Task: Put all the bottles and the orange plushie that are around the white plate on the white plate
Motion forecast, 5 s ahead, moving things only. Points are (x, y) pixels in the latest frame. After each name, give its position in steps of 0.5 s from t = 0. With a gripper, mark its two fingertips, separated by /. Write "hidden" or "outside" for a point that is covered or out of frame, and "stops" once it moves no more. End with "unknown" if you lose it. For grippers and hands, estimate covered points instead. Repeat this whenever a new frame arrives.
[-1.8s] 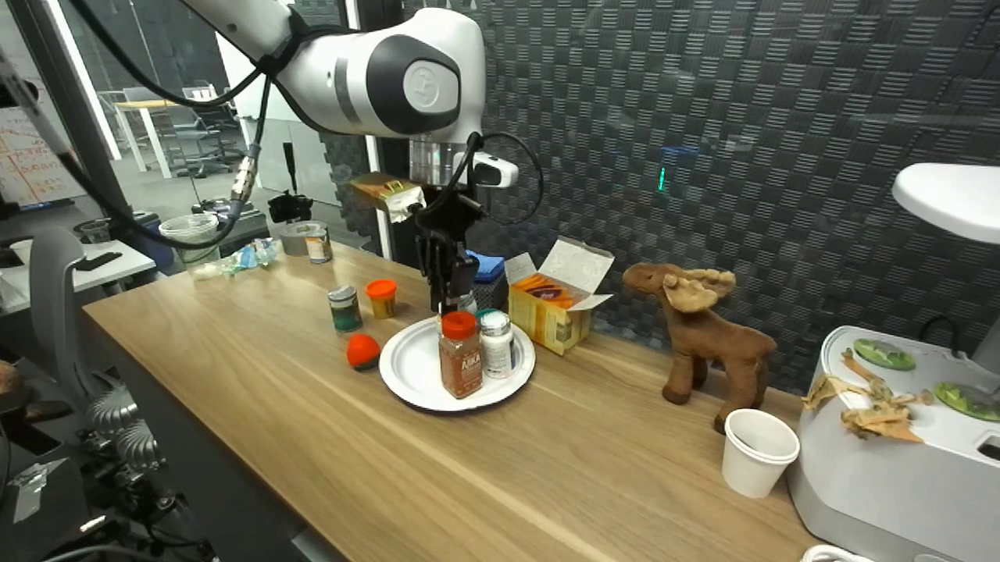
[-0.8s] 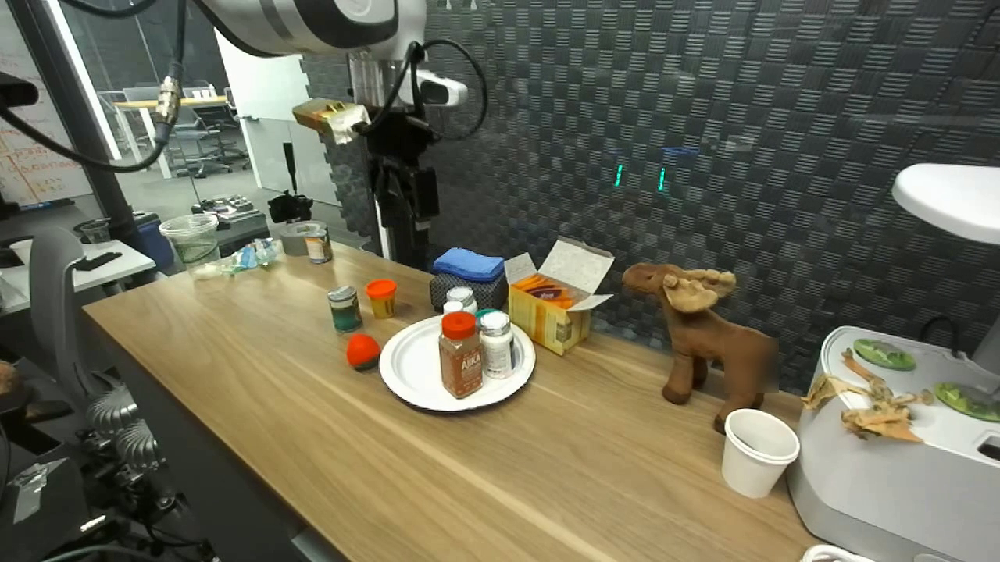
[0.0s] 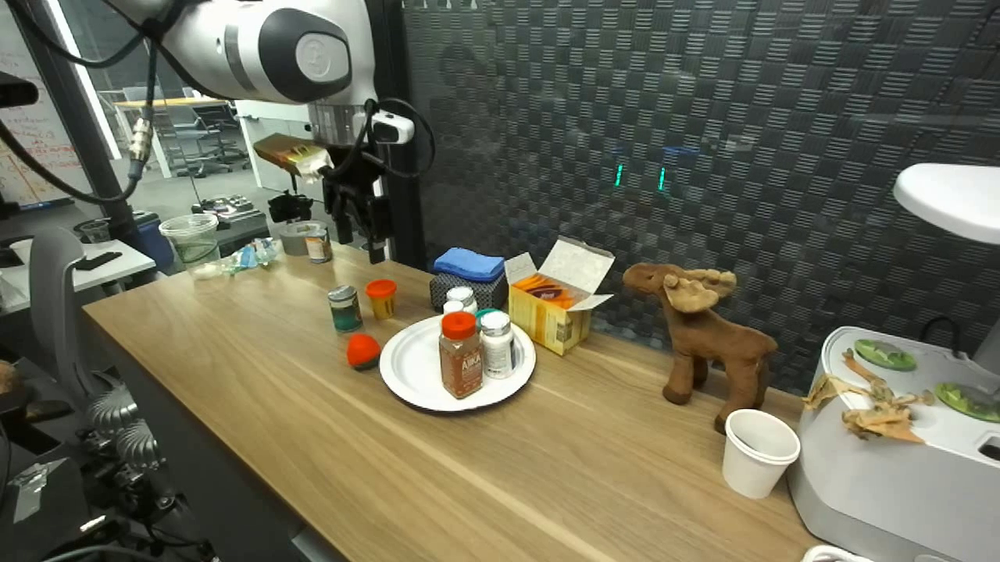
yellow tub with orange lid: (381, 298) (381, 298) (381, 298) (381, 298) (380, 298) (384, 297) (401, 287) (412, 295) (419, 316) (426, 322) (431, 323)
gripper: (378, 261)/(348, 244) (383, 286)/(353, 266) (388, 289)/(357, 269) (389, 295)/(358, 274) (385, 301)/(363, 286) (387, 300)/(370, 288) (405, 281)/(390, 268) (415, 297)/(400, 282) (416, 317)/(402, 301) (428, 325)/(416, 308) (431, 323)/(420, 304)

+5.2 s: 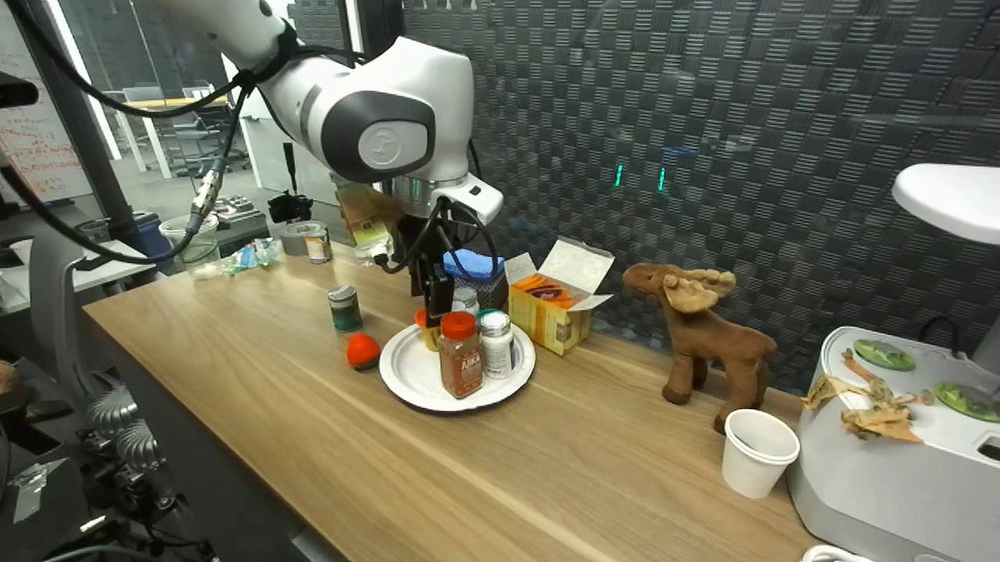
green bottle with grey lid: (345, 309) (345, 309) (345, 309) (345, 309) (345, 309) (345, 309) (348, 307) (371, 293) (392, 291) (408, 322) (412, 337)
gripper: (432, 326)/(419, 298) (435, 317)/(416, 281) (395, 263)/(373, 231) (332, 261)/(305, 238) (346, 287)/(319, 266) (349, 305)/(324, 284) (353, 307)/(338, 294) (374, 290)/(364, 280) (397, 285)/(388, 275) (411, 320)/(404, 306) (421, 332)/(413, 316)

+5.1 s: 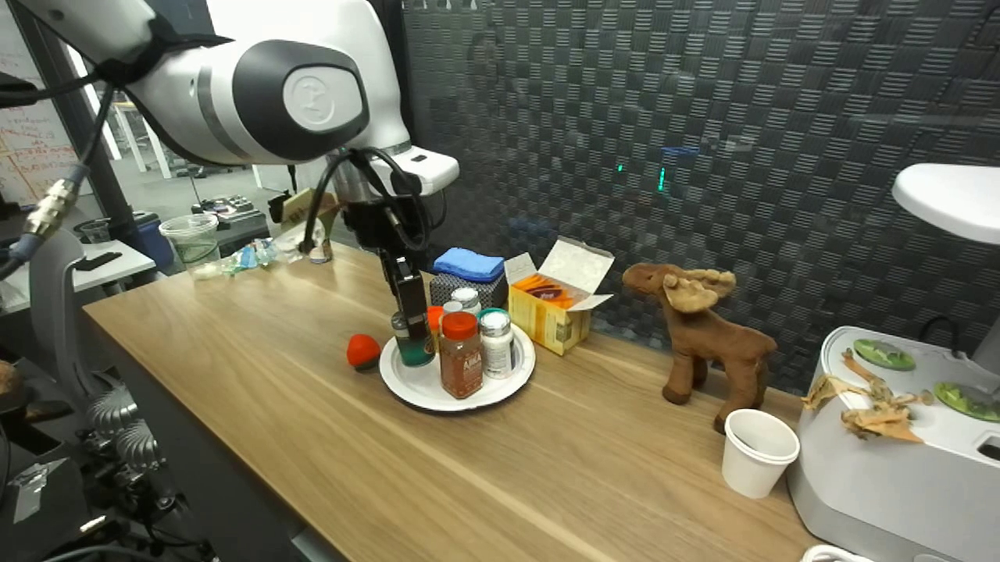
green bottle with grey lid: (412, 339) (408, 355) (421, 357) stops
gripper: (419, 335)/(411, 319) (413, 352)/(405, 335) (428, 354)/(420, 337) (434, 363)/(426, 344) (438, 357)/(422, 322) (375, 330)/(362, 296) (320, 331)/(302, 305) (346, 345)/(321, 325) (359, 354)/(334, 336) (376, 355)/(355, 340) (370, 355)/(358, 345)

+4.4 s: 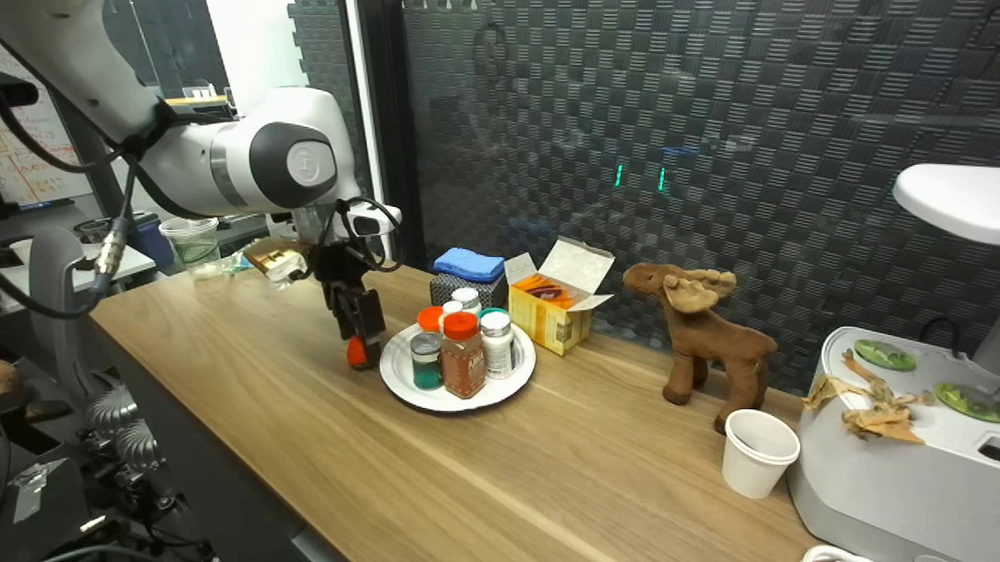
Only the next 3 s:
orange plushie: (362, 351) (367, 337) (372, 323) (379, 322) (396, 321) (419, 346) (412, 351)
gripper: (374, 355)/(350, 338) (372, 356)/(360, 346) (377, 324)/(366, 316) (395, 329)/(384, 321) (410, 328)/(400, 320) (430, 320)/(412, 307) (417, 290)/(397, 276)

